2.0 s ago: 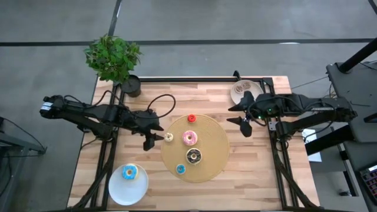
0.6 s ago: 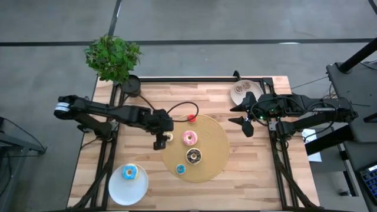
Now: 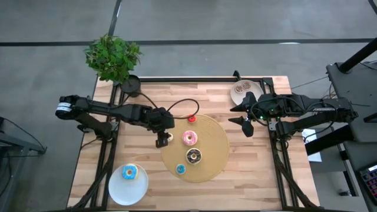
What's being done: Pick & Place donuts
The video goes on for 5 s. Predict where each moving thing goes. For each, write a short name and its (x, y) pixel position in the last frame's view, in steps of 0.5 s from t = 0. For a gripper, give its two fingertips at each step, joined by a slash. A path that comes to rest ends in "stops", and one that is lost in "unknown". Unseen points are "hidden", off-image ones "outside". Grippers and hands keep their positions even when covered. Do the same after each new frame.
robot's left gripper: (170, 128)/(171, 135) (171, 126)/(171, 135) (168, 129)/(167, 138) (168, 131)/(167, 140) (168, 131)/(166, 140) (169, 132)/(167, 140) (170, 133)/(168, 142) (170, 133)/(168, 142) (168, 133)/(167, 141) (163, 132)/(163, 141) (163, 129)/(164, 137)

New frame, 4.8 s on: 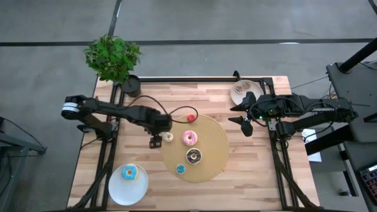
robot's left gripper: (160, 130)/(161, 139) (165, 129)/(167, 137) (167, 130)/(168, 138) (167, 130)/(168, 138) (167, 129)/(167, 137) (167, 128)/(168, 136) (166, 127)/(167, 138) (166, 129)/(165, 140) (169, 132)/(168, 142) stops

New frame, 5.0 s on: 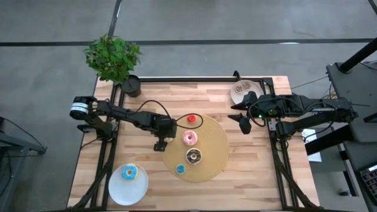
small white frosted donut: (168, 137) (168, 137) (168, 137) (169, 137) (170, 137) (173, 134) (184, 122) (196, 111) (202, 110) (203, 112) (202, 114)
robot's left gripper: (169, 133)/(168, 143) (170, 133)/(168, 143) (170, 133)/(168, 143) (170, 134)/(168, 142) (170, 134)/(169, 142) (173, 132)/(172, 139) (185, 118)/(185, 126) (196, 105)/(197, 114) (203, 107)/(204, 115) (203, 110)/(204, 117) (203, 111)/(204, 118)
robot's right gripper: (228, 116)/(231, 108) (228, 116)/(231, 108) (228, 116)/(231, 109) (228, 117)/(231, 109) (228, 117)/(231, 109) (228, 117)/(231, 109) (228, 116)/(231, 109) (229, 114)/(231, 104) (224, 112)/(225, 101) (215, 114)/(213, 104) (209, 116)/(206, 106)

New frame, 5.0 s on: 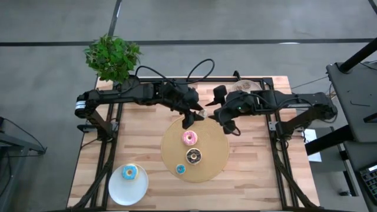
robot's right gripper: (209, 116)/(206, 106) (209, 120)/(205, 111) (207, 122)/(203, 113) (207, 121)/(204, 112) (208, 122)/(204, 112) (206, 124)/(202, 114) (205, 121)/(201, 112) (204, 120)/(202, 113) stops

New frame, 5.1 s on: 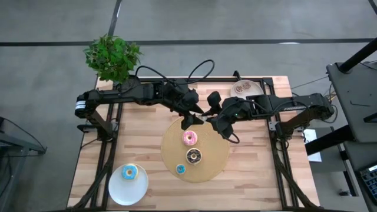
small white frosted donut: (203, 118) (202, 118) (203, 113) (213, 98) (232, 93) (242, 91) (244, 90) (244, 91) (243, 94) stops
robot's left gripper: (203, 113)/(203, 122) (198, 104)/(199, 113) (191, 95)/(193, 104) (192, 95)/(193, 104) (192, 95)/(193, 104) (187, 99)/(189, 108) stops
robot's right gripper: (204, 119)/(202, 116) (204, 119)/(202, 116) (205, 114)/(204, 111) (214, 98)/(214, 95) (231, 91)/(232, 88) (239, 87)/(240, 84) (246, 83)/(248, 80) (248, 87)/(250, 84) (243, 92)/(246, 89) (242, 96)/(245, 94) (239, 94)/(242, 92)

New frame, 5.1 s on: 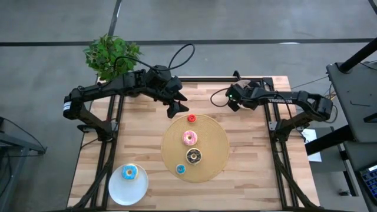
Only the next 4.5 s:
robot's left gripper: (186, 100)/(189, 109) (186, 100)/(189, 109) (186, 100)/(189, 109) (186, 100)/(189, 109) (186, 100)/(189, 109) (187, 104)/(188, 113) (190, 114)/(190, 118) (191, 120)/(191, 120) (184, 124)/(184, 124) (176, 127)/(176, 127)
robot's right gripper: (240, 94)/(242, 91) (240, 94)/(243, 91) (239, 96)/(242, 93) (231, 107)/(234, 104) (223, 116)/(225, 112) (222, 119)/(223, 115) (222, 125)/(222, 122) (219, 122)/(219, 120) stops

